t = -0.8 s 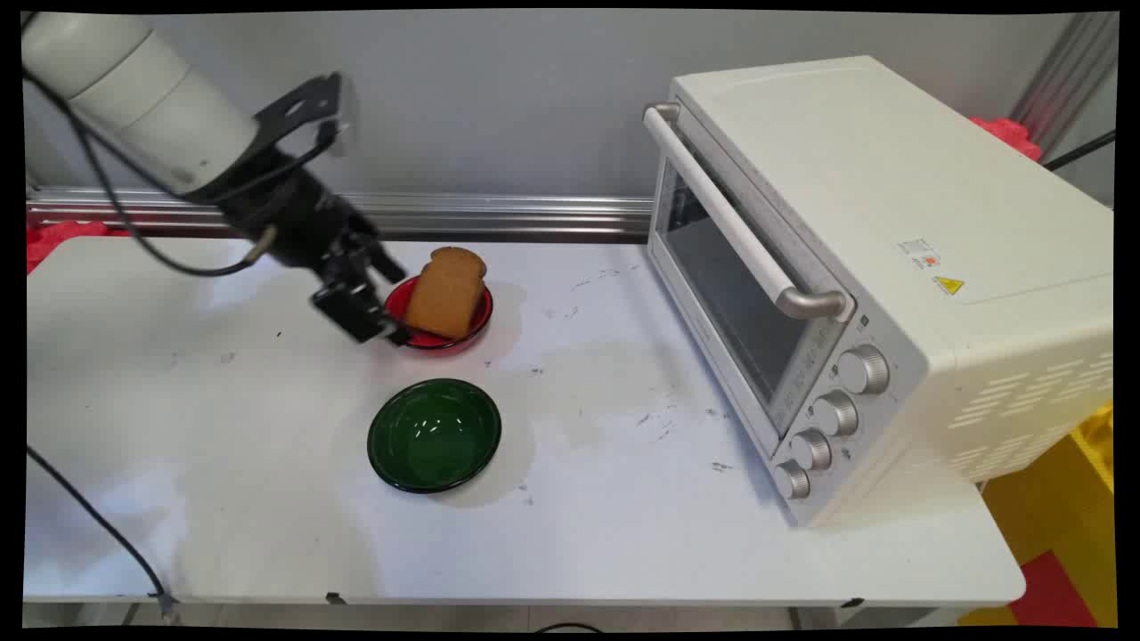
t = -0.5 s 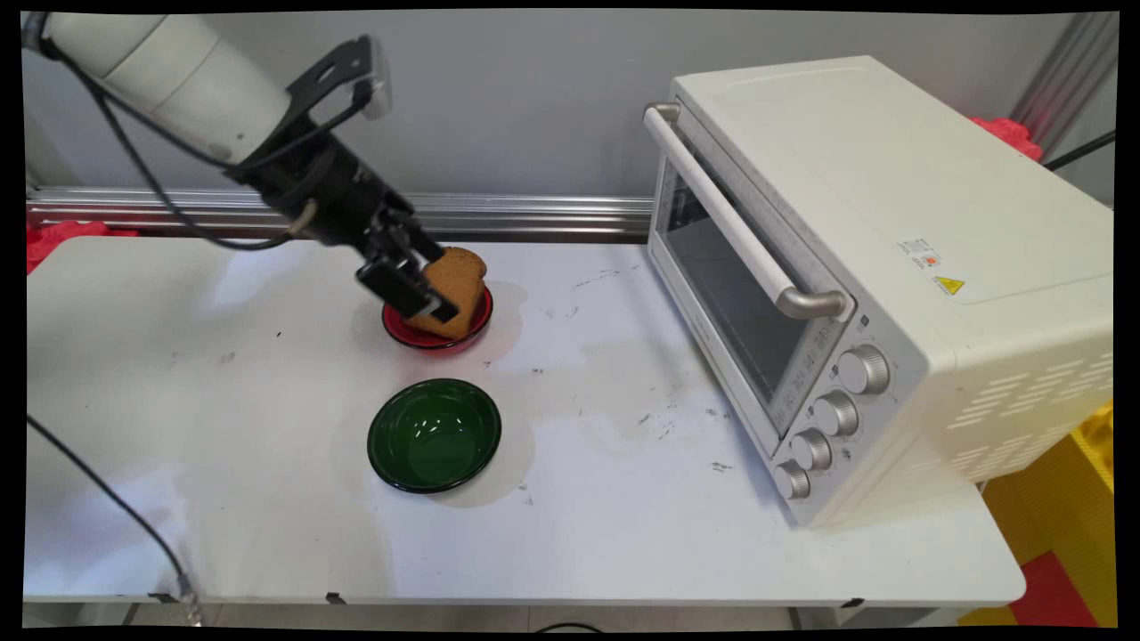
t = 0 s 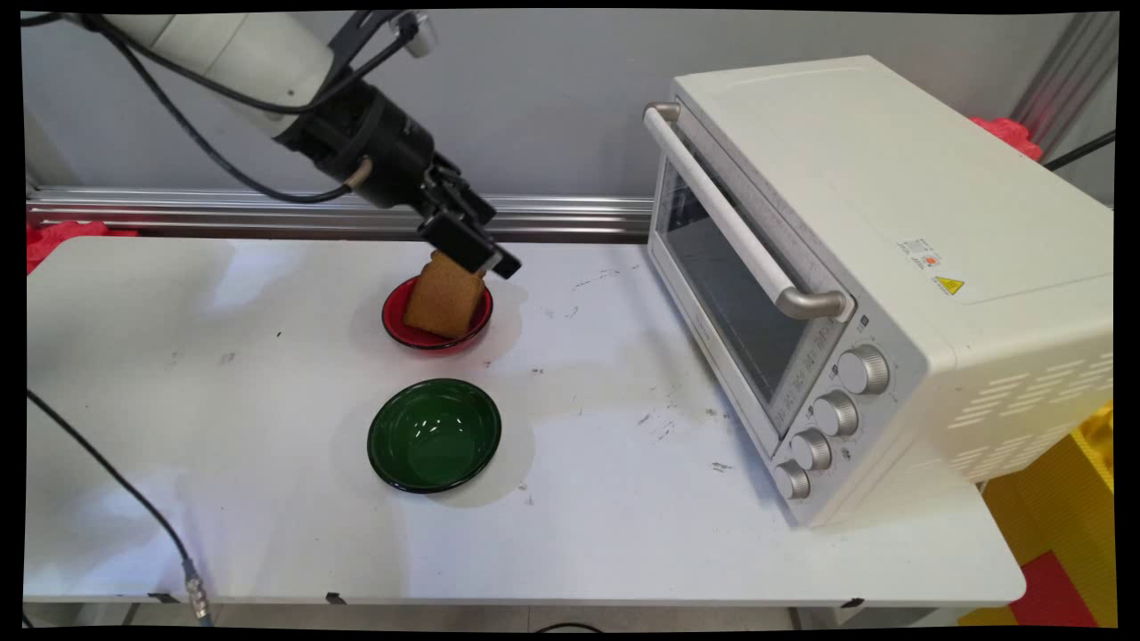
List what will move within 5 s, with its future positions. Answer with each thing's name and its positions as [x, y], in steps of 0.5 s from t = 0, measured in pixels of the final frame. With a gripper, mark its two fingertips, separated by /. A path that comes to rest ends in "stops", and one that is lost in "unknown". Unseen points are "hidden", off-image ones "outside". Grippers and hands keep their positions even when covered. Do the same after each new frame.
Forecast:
black robot gripper: [513, 271]/[490, 215] [560, 257]/[537, 202] [606, 242]/[583, 189] [633, 227]/[609, 182] [645, 211]/[620, 180] [673, 190]/[646, 164] [700, 179]/[671, 151] [724, 178]/[693, 148] [734, 185]/[704, 154] [731, 195]/[701, 163] [706, 218]/[678, 184]

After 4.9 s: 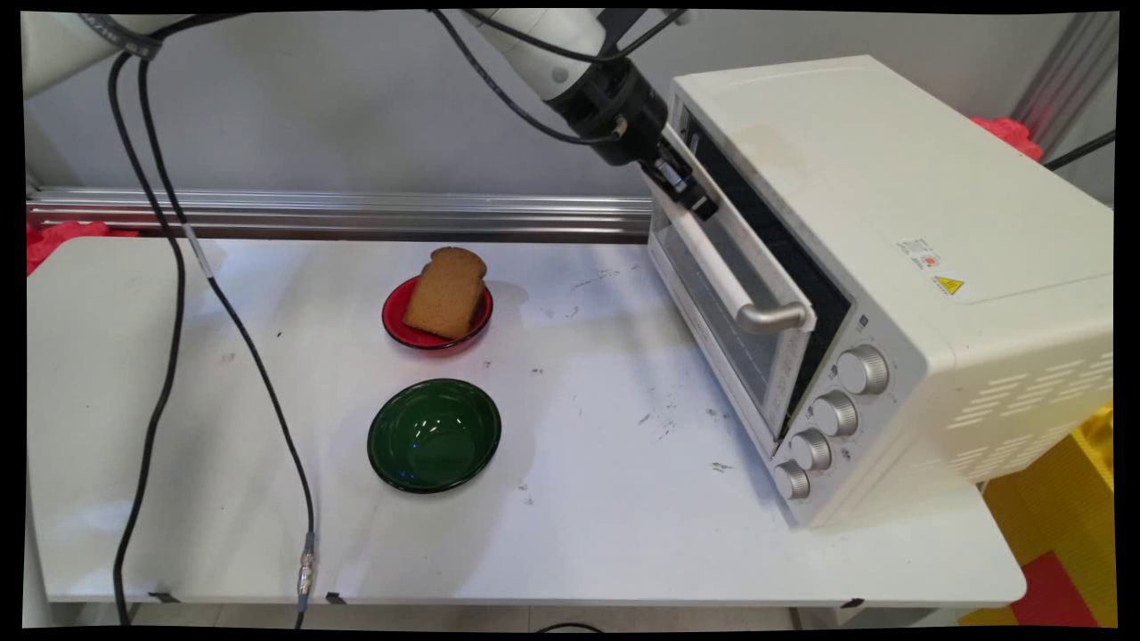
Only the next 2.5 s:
white oven door with glass window: [716, 272] [689, 286] [673, 295] [658, 304] [644, 313] [634, 322]
black robot gripper: [712, 214]/[684, 180] [664, 249]/[642, 210] [637, 268]/[616, 228] [610, 287]/[592, 246] [585, 305]/[568, 264] [568, 322]/[552, 280]

